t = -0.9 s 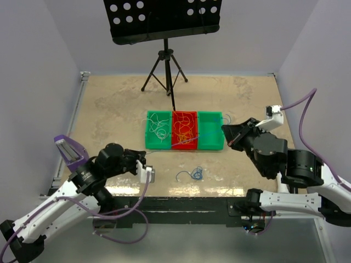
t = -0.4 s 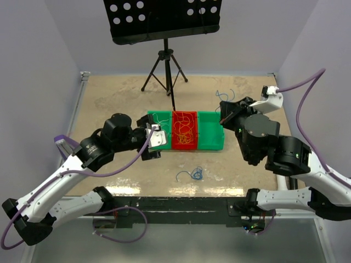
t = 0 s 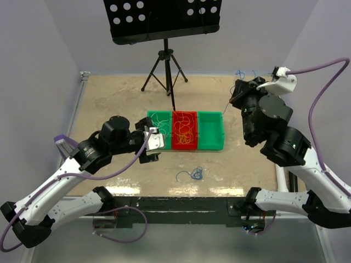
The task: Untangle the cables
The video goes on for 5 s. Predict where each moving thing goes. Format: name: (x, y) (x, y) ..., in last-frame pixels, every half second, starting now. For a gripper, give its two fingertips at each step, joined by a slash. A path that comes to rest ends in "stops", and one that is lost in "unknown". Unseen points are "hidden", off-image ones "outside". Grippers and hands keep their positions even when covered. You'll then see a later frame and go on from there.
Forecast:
long thin blue cable: (238, 87) (226, 88) hidden hidden hidden hidden (211, 131) stops
robot's left gripper: (156, 129)/(161, 152) (155, 128)/(160, 151) (155, 128)/(161, 150) (155, 126)/(162, 148) (155, 124)/(162, 147) (156, 122)/(164, 144) (156, 120)/(164, 143) (154, 120)/(162, 143) (154, 122)/(162, 144) stops
robot's right gripper: (238, 80)/(239, 80) (227, 80)/(227, 80) (206, 106)/(206, 106) (210, 120)/(210, 120) (207, 126)/(207, 126) (206, 117)/(214, 120) (187, 168)/(196, 168) (190, 179)/(199, 180) (191, 176)/(200, 177) (192, 174)/(200, 175) (196, 171)/(197, 171)

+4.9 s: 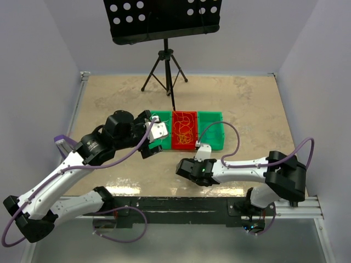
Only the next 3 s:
coiled blue cable: hidden hidden hidden hidden (210, 104) hidden (211, 135)
robot's left gripper: (154, 124)/(161, 146) (154, 124)/(161, 146) (147, 117)/(158, 136) (138, 102)/(152, 118) (136, 102)/(151, 117) (128, 103)/(145, 115) (121, 102)/(139, 111)
robot's right gripper: (196, 172)/(196, 172) (198, 134)/(198, 134) (213, 119)/(213, 119) (212, 123)/(212, 123) (216, 105)/(216, 105) (213, 123)/(213, 123) (199, 121)/(214, 125)

